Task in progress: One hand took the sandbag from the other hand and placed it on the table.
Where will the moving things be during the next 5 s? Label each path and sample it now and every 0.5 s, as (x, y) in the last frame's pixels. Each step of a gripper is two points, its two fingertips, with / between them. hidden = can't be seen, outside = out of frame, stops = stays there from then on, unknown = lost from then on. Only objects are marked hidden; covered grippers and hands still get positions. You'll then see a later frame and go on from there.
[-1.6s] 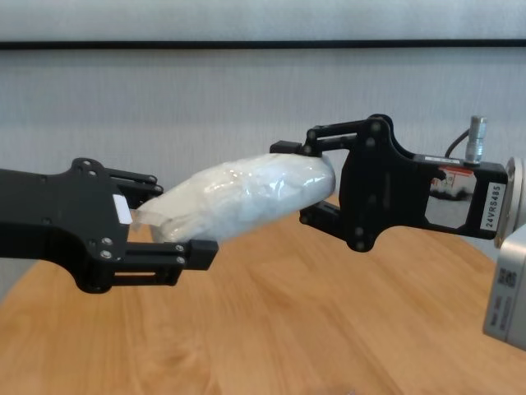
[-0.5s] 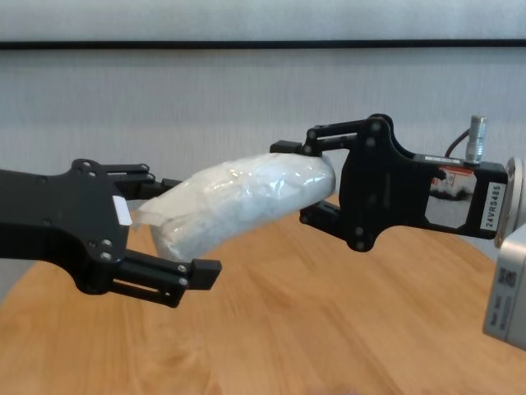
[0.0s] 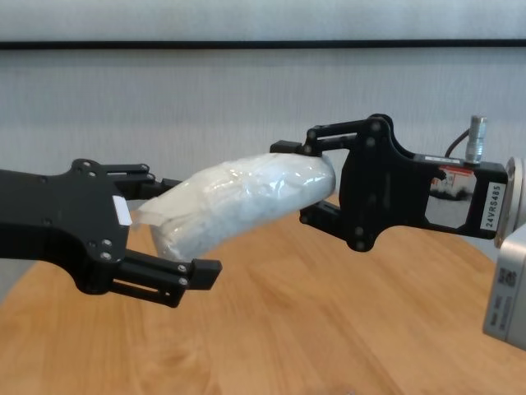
white plastic-wrapped sandbag: (236, 205) (236, 205) (236, 205) (236, 205) (236, 205) (236, 205) (256, 149) (311, 105) (359, 114) (399, 136) (427, 165)
left gripper: (190, 191)/(219, 272) (188, 186)/(217, 269) (186, 182)/(215, 267) (160, 173)/(189, 258) (63, 162)/(113, 235) (11, 164)/(72, 235) (0, 165)/(66, 232) (0, 165)/(68, 230) stops
right gripper: (272, 151)/(268, 197) (272, 151)/(268, 197) (272, 151)/(268, 197) (272, 151)/(268, 197) (272, 151)/(268, 197) (272, 151)/(268, 197) (294, 109)/(288, 153) (350, 82)/(341, 122) (393, 93)/(386, 129) (430, 114)/(424, 147) (456, 143)/(451, 175)

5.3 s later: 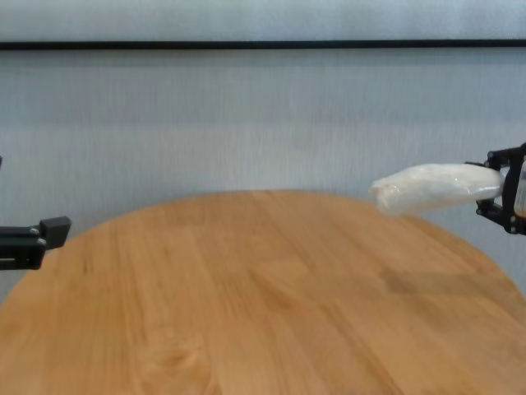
white plastic-wrapped sandbag: (436, 187) (442, 207) (449, 225) (447, 236) (446, 248) (444, 254) (442, 257) (441, 260) stops
right gripper: (465, 165)/(460, 197) (469, 184)/(464, 216) (476, 202)/(471, 233) (473, 214)/(468, 244) (471, 226)/(466, 256) (468, 231)/(464, 262) (468, 235)/(464, 266) (468, 239)/(464, 269) (468, 238)/(464, 269) (468, 237)/(464, 269) (468, 233)/(464, 274)

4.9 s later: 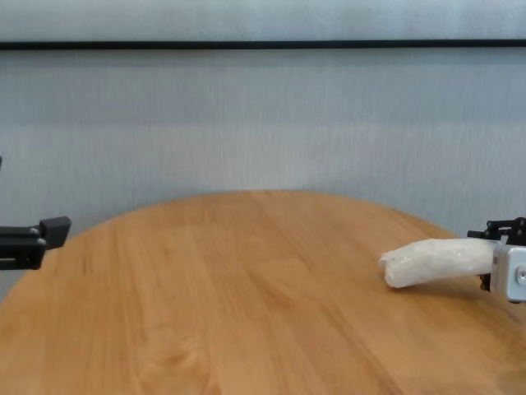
white plastic-wrapped sandbag: (441, 261) (442, 265) (442, 266) (442, 266) (442, 265) (439, 262) (437, 259) (433, 253) (431, 249) stops
right gripper: (468, 235)/(464, 272) (469, 225)/(464, 281) (472, 213)/(467, 284) (471, 213)/(466, 284) (470, 212)/(464, 283) (475, 204)/(469, 276) (479, 195)/(473, 268) (489, 175)/(483, 247) (491, 161)/(485, 233) (492, 150)/(485, 223) (496, 151)/(487, 223)

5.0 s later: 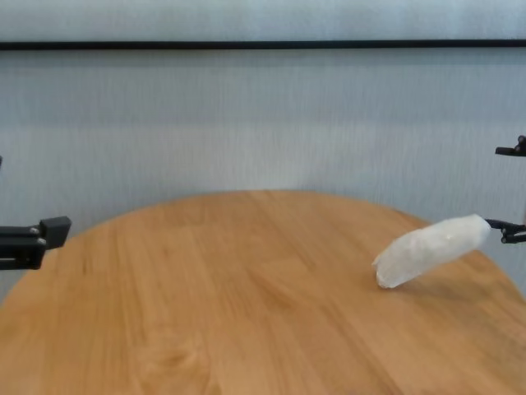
white plastic-wrapped sandbag: (431, 249) (438, 262) (445, 275) (448, 281) stops
left gripper: (0, 164)/(69, 229) (0, 164)/(69, 229) (0, 164)/(69, 229) (0, 164)/(69, 229) (0, 164)/(69, 229) (0, 164)/(69, 229) (0, 162)/(71, 223) (10, 160)/(84, 209) (42, 167)/(116, 204) (80, 169)/(152, 206) (93, 175)/(164, 212)
right gripper: (496, 151)/(487, 222) (483, 139)/(463, 212) (470, 128)/(439, 201) (444, 135)/(404, 207) (405, 162)/(359, 229) (382, 162)/(333, 224) (374, 150)/(323, 212) stops

